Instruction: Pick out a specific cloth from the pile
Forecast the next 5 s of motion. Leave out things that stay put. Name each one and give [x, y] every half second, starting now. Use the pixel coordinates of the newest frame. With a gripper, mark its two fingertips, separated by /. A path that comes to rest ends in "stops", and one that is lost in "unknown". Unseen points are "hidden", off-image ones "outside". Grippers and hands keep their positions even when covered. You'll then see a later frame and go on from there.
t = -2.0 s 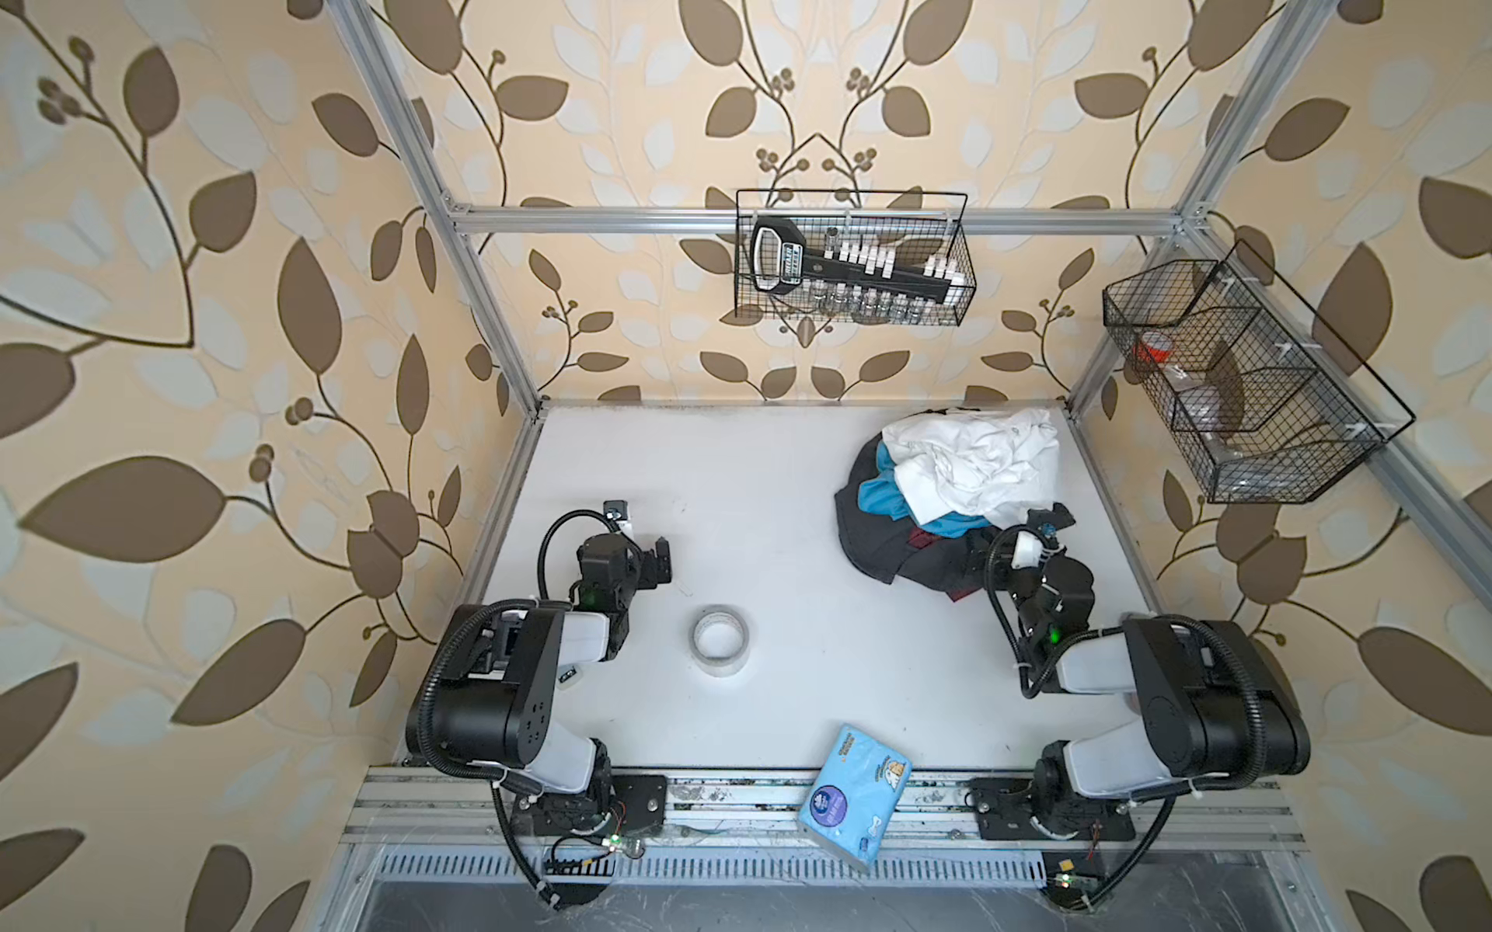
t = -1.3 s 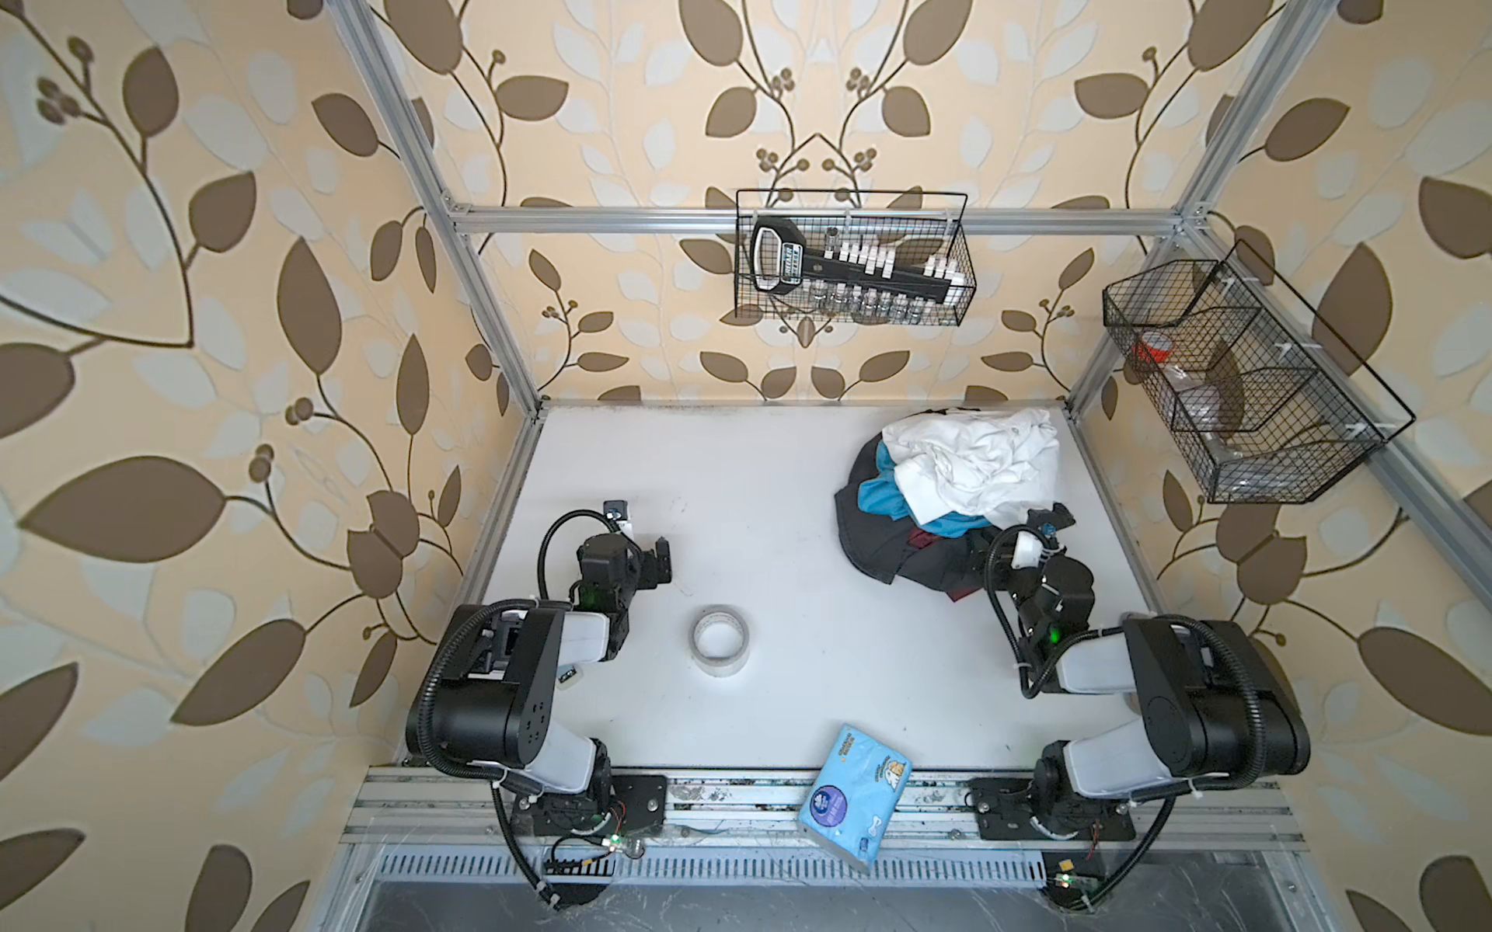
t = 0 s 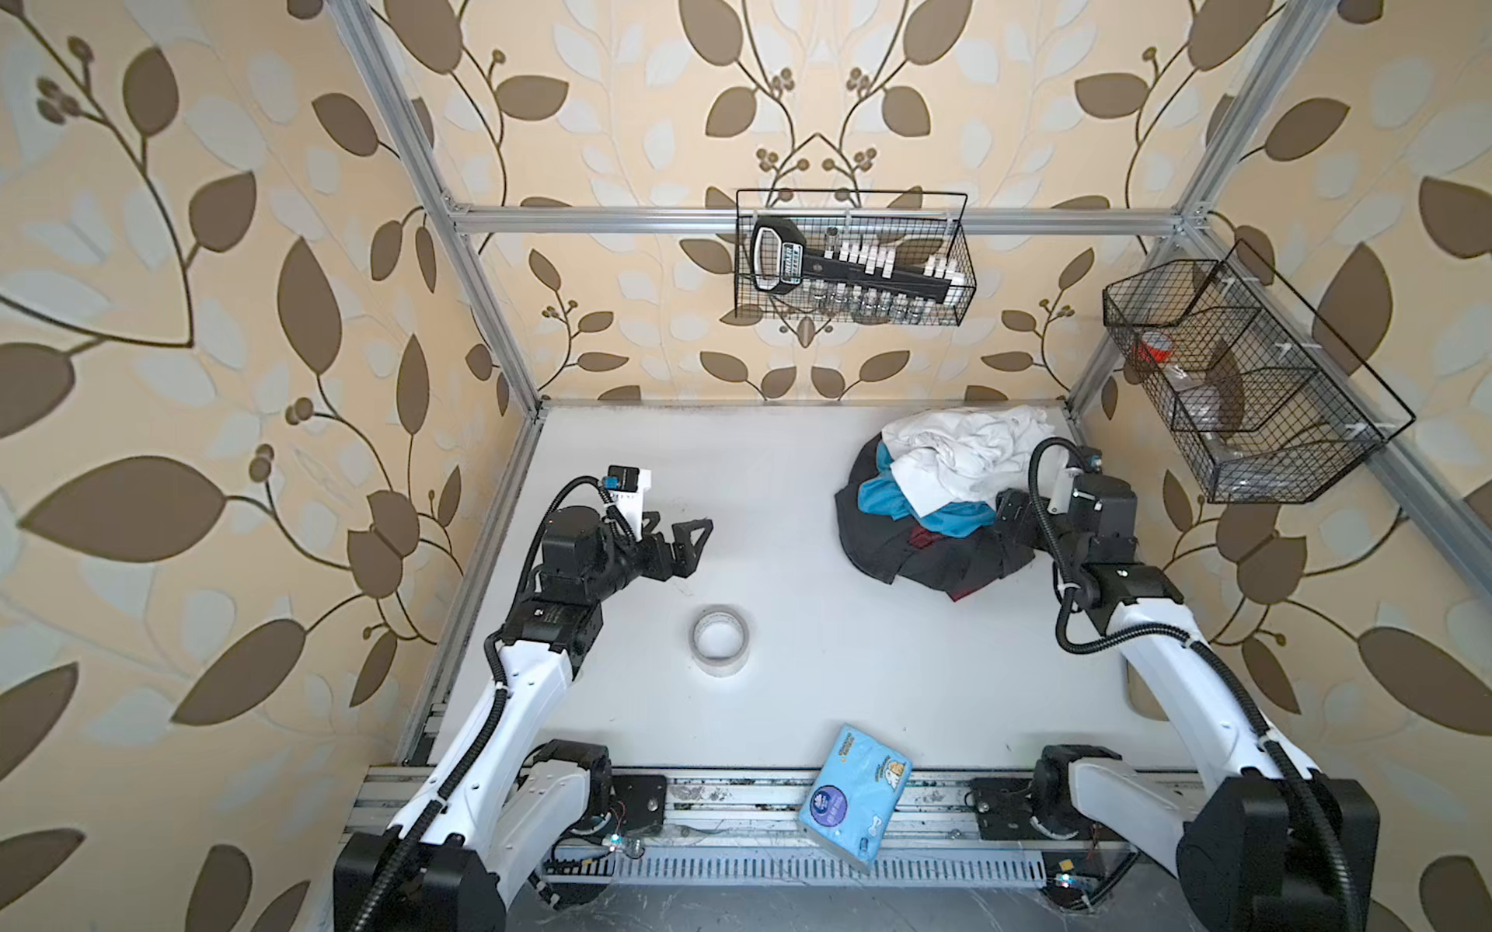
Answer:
teal cloth: [921, 492] [921, 492] [921, 492] [921, 492] [921, 492] [922, 490] [934, 496] [964, 503] [986, 483] [1002, 459] [1032, 466]
white cloth: [974, 457] [974, 457] [974, 457] [974, 457] [974, 457] [972, 454] [970, 447] [963, 441] [950, 441] [948, 428] [945, 427]
left gripper: [655, 513]/[713, 524] [739, 552]/[767, 578] [746, 557]/[769, 585] stops
right gripper: [998, 499]/[1051, 487] [963, 522]/[1007, 501] [947, 531]/[981, 506] [949, 527]/[977, 506] [955, 522]/[969, 512] [965, 508]/[972, 504] [982, 484]/[989, 481] [1006, 467]/[1013, 465] [1033, 441]/[1040, 439] [1063, 404]/[1071, 401] [1101, 371]/[1108, 369]

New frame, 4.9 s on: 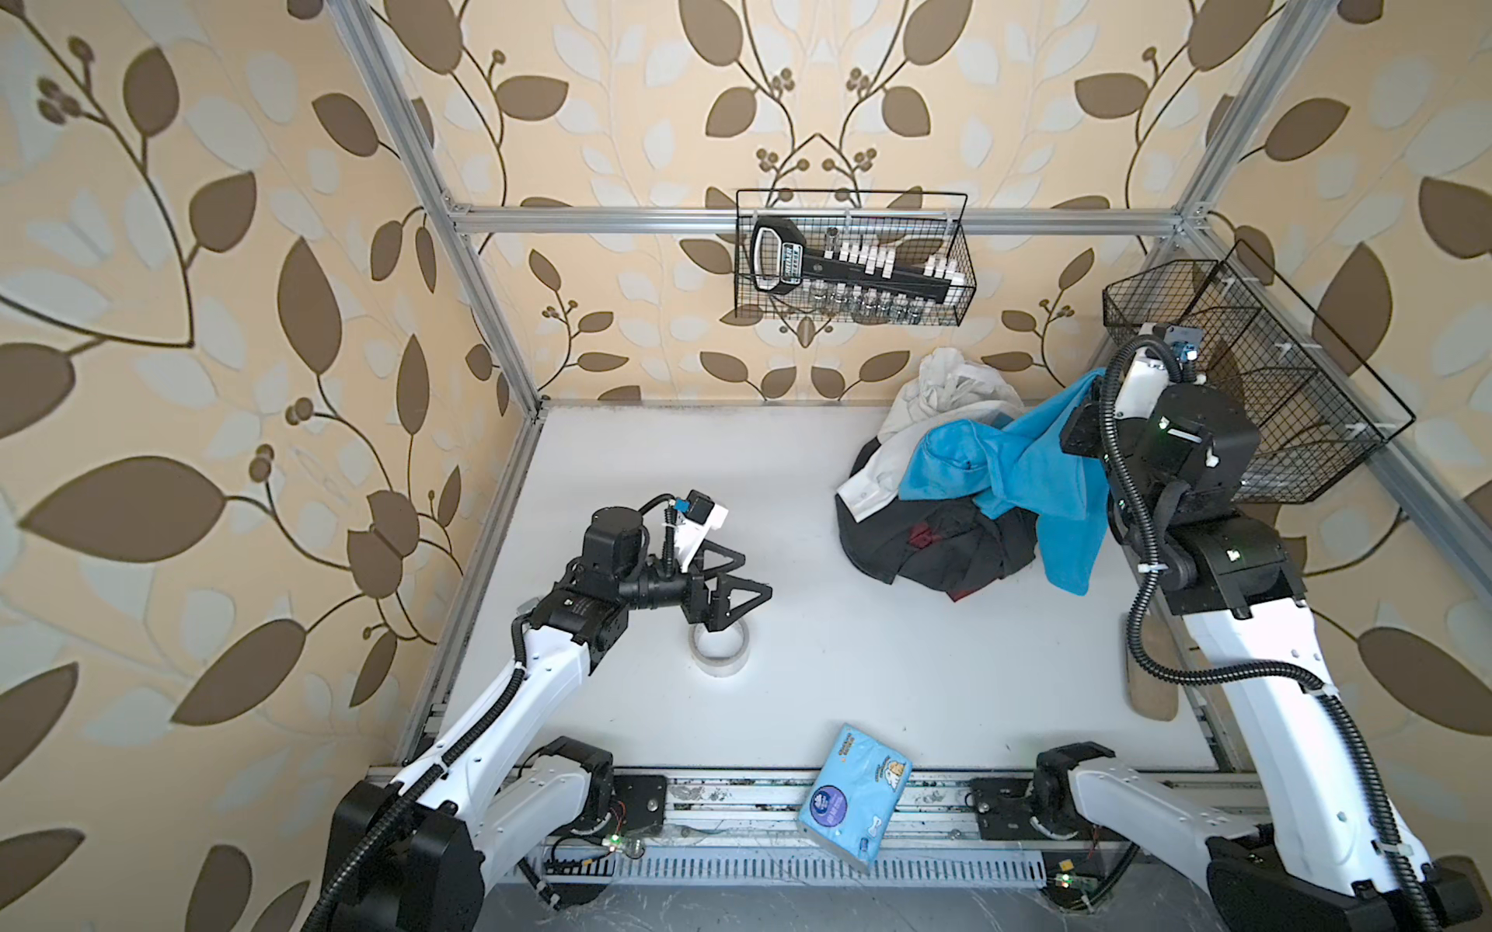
teal cloth: [1028, 471] [1049, 450] [1039, 437] [988, 433] [868, 463] [775, 464] [702, 463] [690, 479] [686, 487] [676, 489] [657, 491]
right gripper: [1093, 377]/[1100, 375] [1133, 345]/[1140, 343] [1117, 319]/[1124, 315] [1061, 315]/[1068, 310] [903, 344]/[908, 339] [788, 365]/[792, 360] [694, 390]/[696, 385] [667, 442]/[669, 437] [678, 490]/[680, 485] [688, 507]/[688, 500] [668, 513]/[668, 506]

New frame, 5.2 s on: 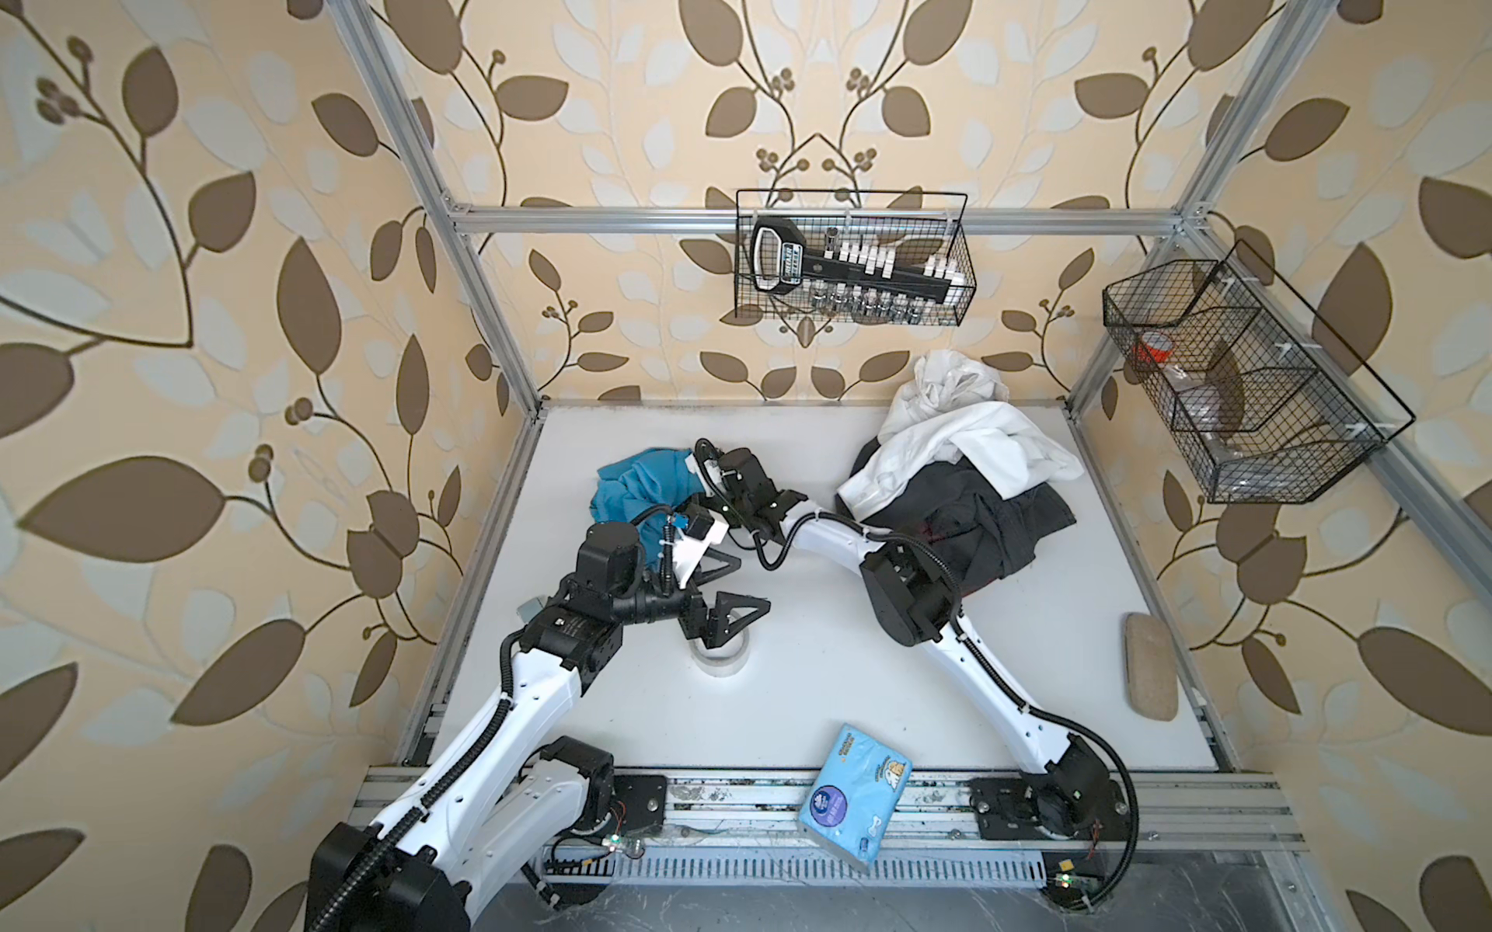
left gripper: [741, 562]/[772, 603] [744, 562]/[772, 606] [745, 562]/[773, 609] [746, 565]/[774, 611] [741, 565]/[773, 610] [716, 561]/[756, 597] [671, 555]/[716, 577] [626, 548]/[676, 556] [610, 543]/[662, 545] stops
right gripper: [657, 515]/[657, 508] [648, 517]/[650, 508] [671, 527]/[672, 503] [735, 532]/[743, 508] [846, 536]/[864, 514] [928, 542]/[951, 517] [956, 544]/[991, 529] [984, 547]/[1031, 541] [994, 548]/[1045, 545] stops

